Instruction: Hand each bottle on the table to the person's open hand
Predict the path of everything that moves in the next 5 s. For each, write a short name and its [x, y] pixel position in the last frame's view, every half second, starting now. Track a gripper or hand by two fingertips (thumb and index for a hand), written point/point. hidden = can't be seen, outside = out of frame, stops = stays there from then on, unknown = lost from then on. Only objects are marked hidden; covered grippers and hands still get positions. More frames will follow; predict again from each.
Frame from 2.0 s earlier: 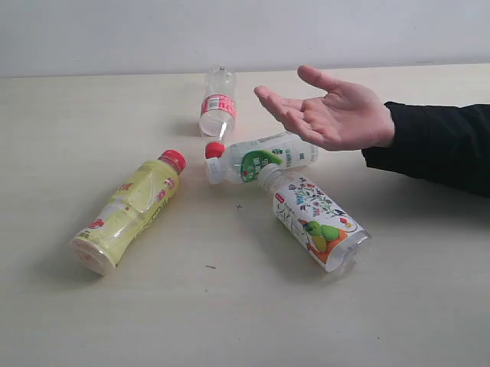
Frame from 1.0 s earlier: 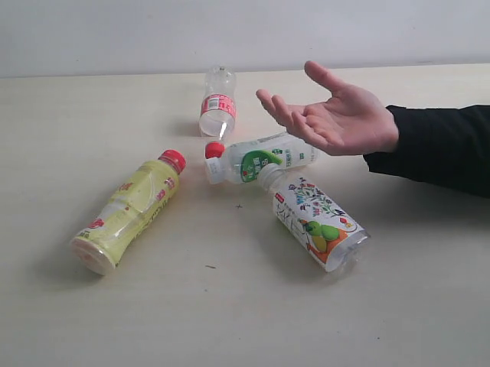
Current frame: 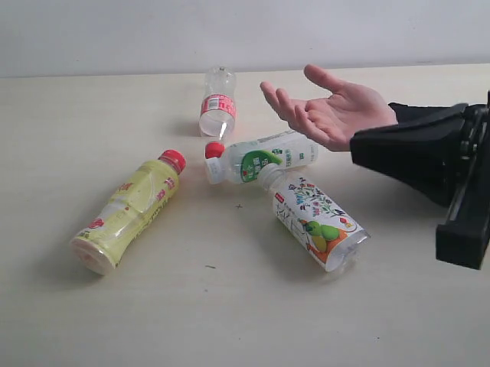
clear bottle with fruit label: [315, 219] [315, 219] [315, 219] [315, 219] [315, 219] [315, 219] [315, 219] [315, 219] [320, 215] [341, 195] [362, 176]
person's hand: [307, 69]/[263, 84] [307, 69]/[263, 84] [306, 68]/[262, 82] [305, 68]/[260, 80] [305, 70]/[260, 78] [305, 72]/[260, 77] [304, 74]/[260, 79] [303, 75]/[260, 80] [303, 78]/[259, 84] [305, 89]/[255, 99] [307, 101]/[250, 115]
robot's right gripper: [349, 150]/[349, 150] [488, 64]/outside [464, 180]/[478, 171] [337, 211]/[370, 194] [316, 231]/[360, 207] [310, 229]/[355, 200] [310, 240]/[354, 211] [308, 239]/[352, 211] [312, 240]/[347, 219] [315, 244]/[348, 224] [357, 223]/[396, 196]

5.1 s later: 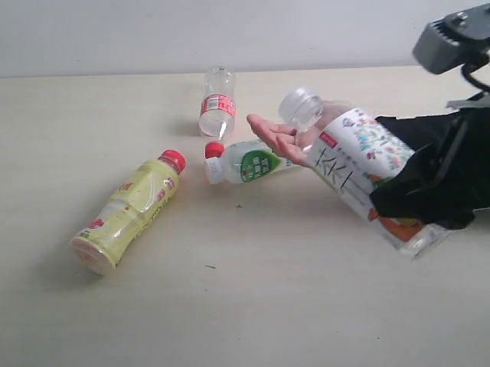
clear bottle with fruit label: [366, 172] [420, 115] [363, 133] [339, 137] [339, 143] [338, 147] [335, 149] [335, 147] [349, 136] [395, 107] hidden
person's hand: [308, 103]/[249, 118] [299, 106]/[256, 134] [302, 110]/[261, 132] [302, 102]/[263, 123] [305, 101]/[265, 123] [305, 101]/[265, 124] [306, 99]/[264, 126] [309, 93]/[266, 123] [332, 66]/[286, 105] [373, 32]/[337, 61] outside
robot's right gripper: [377, 205]/[420, 178] [417, 137]/[473, 119] [345, 149]/[394, 137] [321, 148]/[367, 139] [325, 156]/[370, 145] [319, 160]/[375, 147] [318, 131]/[377, 118] [367, 72]/[392, 60] [488, 215]/outside outside outside

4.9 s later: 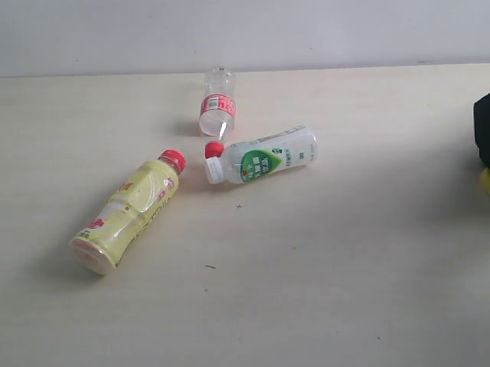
person's hand: outside outside outside outside outside outside outside [302, 60]/[250, 79] [305, 66]/[250, 86] [303, 67]/[249, 90] [301, 69]/[249, 92]

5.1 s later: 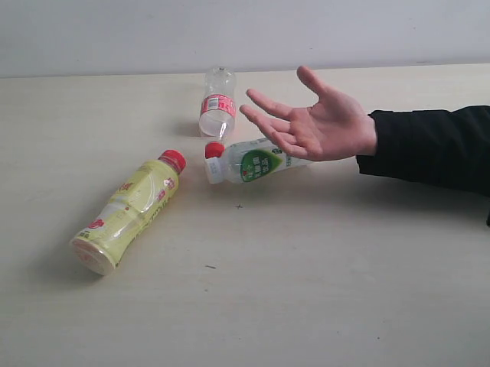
clear bottle with red label and cap: [217, 109] [217, 109] [217, 109] [217, 109] [217, 109] hidden [217, 109] [217, 109] [212, 109] [206, 107] [200, 105]
person's hand: [301, 70]/[249, 92] [301, 73]/[248, 97] [299, 76]/[247, 100] stops
robot's right gripper: outside [480, 206]/[480, 206] [319, 127]/[319, 127] [217, 134]/[217, 133] [223, 178]/[218, 149] [219, 193]/[207, 144] [238, 193]/[225, 147] [241, 189]/[227, 145] [239, 183]/[226, 139] [232, 159]/[232, 156] [232, 156]/[232, 156]

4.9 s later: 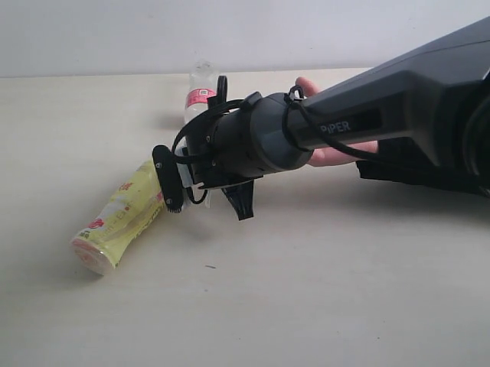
person's hand: [299, 80]/[248, 102] [306, 68]/[257, 85] [315, 53]/[268, 62] [314, 55]/[266, 66] [313, 57]/[265, 66] [315, 56]/[267, 63] [315, 56]/[268, 61] [315, 57]/[267, 62] [314, 58]/[266, 63] stops
robot's right gripper: [232, 158]/[232, 158] [242, 152]/[238, 138] [249, 158]/[237, 120] [252, 155]/[239, 116] [247, 158]/[233, 115] [252, 157]/[237, 111] [250, 156]/[236, 110] [249, 160]/[233, 115] [251, 161]/[237, 116] [249, 156]/[240, 129] [255, 151]/[247, 124]

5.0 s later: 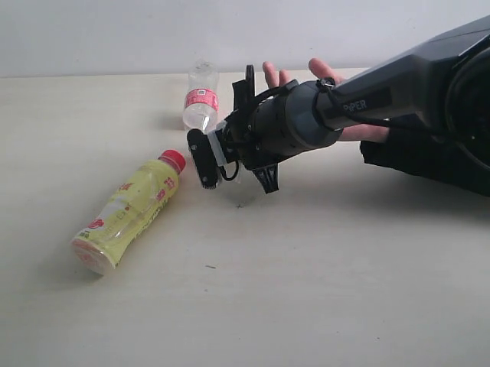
white bottle with green label: hidden hidden hidden [220, 96] hidden hidden hidden [189, 145] [253, 128] [317, 126] [339, 153]
person's hand: [312, 61]/[266, 64] [314, 60]/[269, 62] [315, 60]/[269, 63] [313, 63]/[267, 66] [307, 71]/[259, 81] [300, 83]/[250, 103] [299, 86]/[251, 106] [299, 90]/[253, 109] [299, 91]/[253, 114] [299, 94]/[250, 121] [302, 101]/[250, 128]
robot's right gripper: [255, 151]/[247, 124] [242, 145]/[232, 117] [222, 133]/[211, 102] [195, 128]/[181, 94] [161, 128]/[148, 88] [122, 112]/[122, 64] [95, 94]/[119, 47] [109, 105]/[150, 75] [192, 31]/[235, 22] [294, 52]/[332, 42] [289, 115]/[320, 104]

